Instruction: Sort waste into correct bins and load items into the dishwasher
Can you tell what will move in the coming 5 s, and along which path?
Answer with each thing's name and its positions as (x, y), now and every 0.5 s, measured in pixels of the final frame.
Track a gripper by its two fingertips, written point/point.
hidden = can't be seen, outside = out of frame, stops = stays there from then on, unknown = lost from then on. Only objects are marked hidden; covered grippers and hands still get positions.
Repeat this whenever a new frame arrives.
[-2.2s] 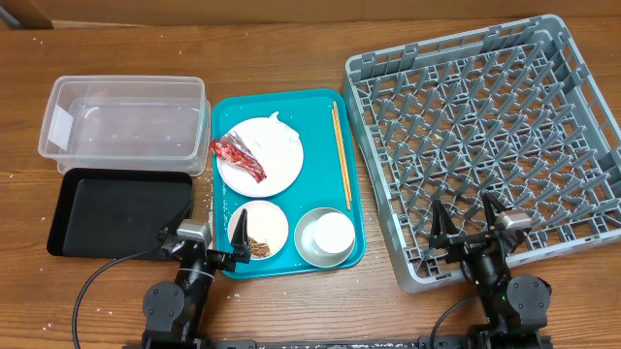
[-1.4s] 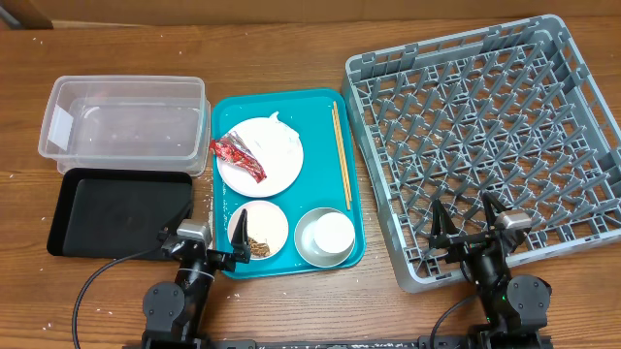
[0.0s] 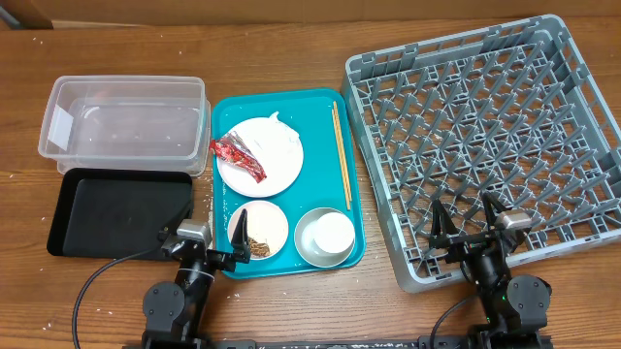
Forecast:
white cup: (334, 233) (334, 233) (334, 233) (334, 233) (334, 233) (326, 208) (314, 168) (346, 164) (378, 160) (410, 156) (418, 203)
robot's left gripper: (193, 202)/(243, 211) (215, 196)/(260, 216) (220, 198)/(264, 216) (253, 181)/(290, 184) (287, 229)/(325, 235) (313, 228)/(313, 228) (294, 171)/(294, 171) (289, 176)/(289, 176) (290, 178)/(296, 169) (243, 195)/(279, 183) (238, 194)/(276, 183)
robot's right gripper: (437, 200)/(484, 193) (425, 207)/(469, 187) (440, 202)/(485, 172) (404, 150)/(436, 144) (390, 160)/(417, 166) (391, 165)/(415, 172) (378, 165)/(400, 166) (326, 178)/(341, 149) (305, 192)/(313, 170) (408, 173)/(436, 173) (420, 218)/(454, 225)

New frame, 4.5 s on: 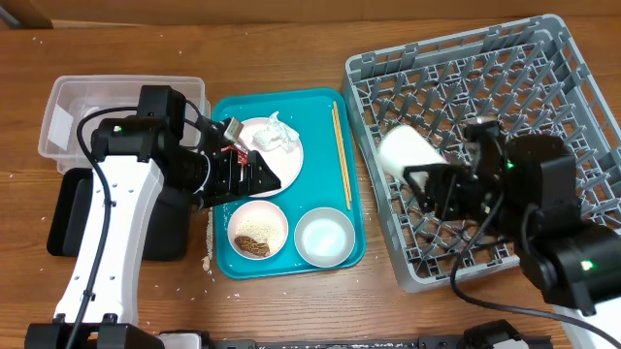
white cup: (410, 156) (418, 203) (422, 229) stops
pink bowl: (258, 230) (258, 230) (258, 230) (255, 231) (252, 231) (227, 223) (186, 209) (157, 198) (173, 187) (228, 180) (281, 203)
brown food scrap: (252, 246) (252, 246) (252, 246) (250, 246) (247, 245) (222, 246) (181, 249) (148, 250) stops
white rice: (260, 233) (260, 233) (260, 233) (257, 233) (254, 234) (227, 233) (182, 230) (146, 228) stops
robot's left gripper: (243, 195)/(279, 183) (238, 194)/(276, 183) (253, 209)/(297, 208) (264, 223)/(290, 217) (281, 222)/(282, 222) (228, 191)/(229, 191) (163, 190)/(163, 190) (140, 183)/(140, 183) (162, 177)/(162, 177) (272, 161)/(273, 161) (289, 207)/(289, 207)
robot's right gripper: (408, 173)/(436, 173) (420, 218)/(454, 225) (399, 152)/(448, 165) (392, 140)/(439, 151) (390, 141)/(437, 153) (390, 142)/(436, 153) stops

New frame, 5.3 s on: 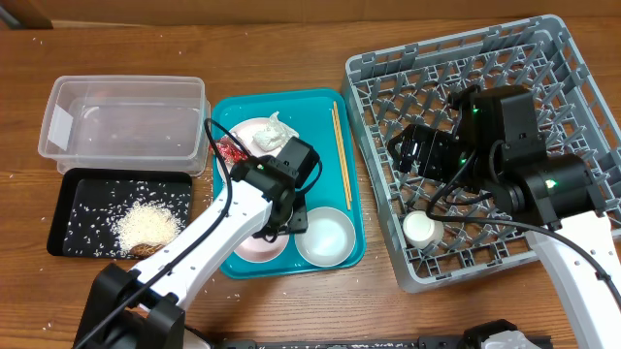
red foil wrapper: (238, 157) (238, 157) hidden (158, 142) (154, 141) (152, 141) (153, 142) hidden hidden hidden (140, 144)
crumpled white napkin: (277, 134) hidden hidden (277, 134) hidden hidden (165, 137) hidden hidden (175, 124) (175, 124)
robot's left gripper: (272, 228)/(292, 225) (239, 174)/(272, 168) (257, 150)/(257, 150) (162, 135)/(179, 117) (258, 112)/(297, 114) (272, 153)/(272, 153) (163, 107)/(172, 104) (153, 124)/(196, 110) (148, 147)/(219, 151) (156, 141)/(225, 143) (124, 119)/(201, 125)
robot's right gripper: (390, 146)/(436, 158) (389, 147)/(436, 158) (388, 148)/(435, 159) (388, 148)/(435, 159) (388, 152)/(434, 164) (388, 152)/(434, 164) (388, 152)/(434, 164) (380, 144)/(426, 152) (367, 152)/(414, 148) stops

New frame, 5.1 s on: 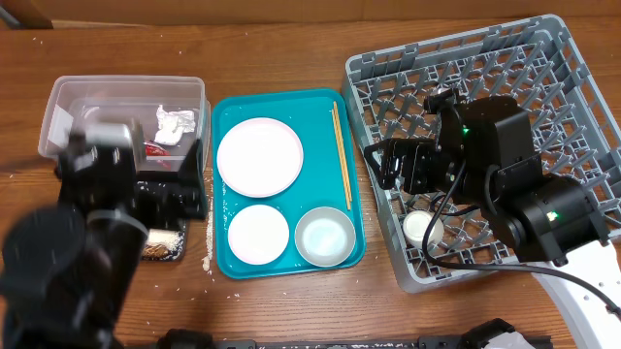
grey bowl: (324, 237) (324, 237) (324, 237) (324, 237) (324, 237) hidden hidden hidden (474, 106) (490, 106) (474, 108)
robot's left gripper: (121, 130)/(199, 137) (148, 208)/(210, 210) (174, 204)/(227, 206) stops
robot's right gripper: (366, 153)/(413, 150) (366, 153)/(413, 150) (366, 153)/(413, 150) (357, 166)/(403, 163) (303, 221)/(339, 199) (345, 221)/(345, 220) (501, 101)/(501, 101) (519, 125)/(519, 125) (485, 120)/(485, 120) (516, 122)/(517, 122) (481, 128)/(483, 128)

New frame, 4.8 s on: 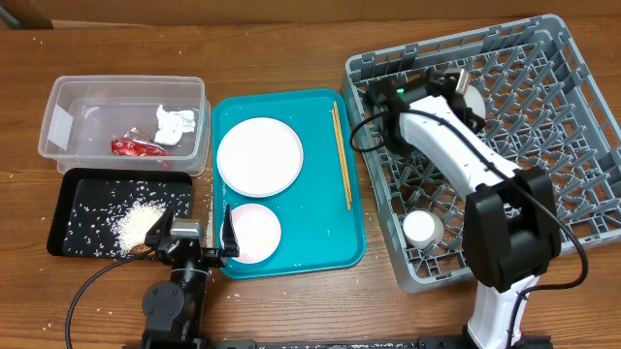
pink bowl: (251, 234) (251, 234) (251, 234) (251, 234) (251, 234) (287, 199) (341, 165) (471, 134) (531, 118) (508, 131) (494, 139)
grey bowl: (465, 106) (493, 112) (459, 128) (443, 142) stops
pale pink plate: (260, 157) (260, 157) (260, 157) (260, 157) (260, 157) (260, 157) (260, 157) (260, 157) (260, 157) (260, 157) (284, 139)
robot's right gripper: (479, 126)/(482, 126) (511, 127)/(511, 127) (462, 141)/(477, 140) (321, 154)/(353, 151) (260, 229)/(286, 227) (285, 234)/(286, 234) (401, 143)/(402, 143) (560, 123)/(560, 123) (542, 133)/(543, 133) (423, 123)/(447, 123) (281, 157)/(305, 158)

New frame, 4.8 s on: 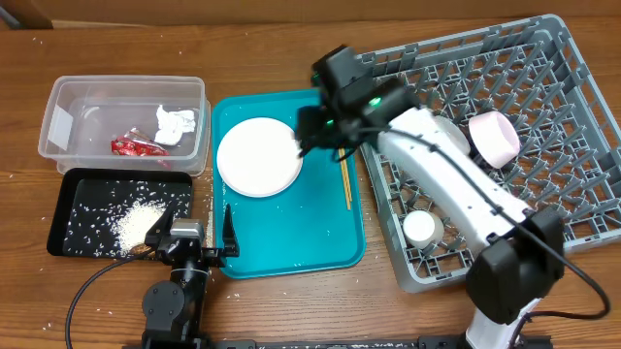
pale pink plate: (260, 157) (319, 113) (379, 68) (397, 75) (391, 111) stops
robot's right gripper: (294, 137)/(319, 137) (303, 169)/(304, 169) (396, 86)/(396, 86) (450, 77)/(450, 77) (400, 94)/(415, 89) (281, 174)/(338, 154) (283, 168)/(345, 151) (293, 148)/(337, 139) (334, 149)/(357, 144) (336, 166)/(339, 165) (332, 159)/(332, 159)

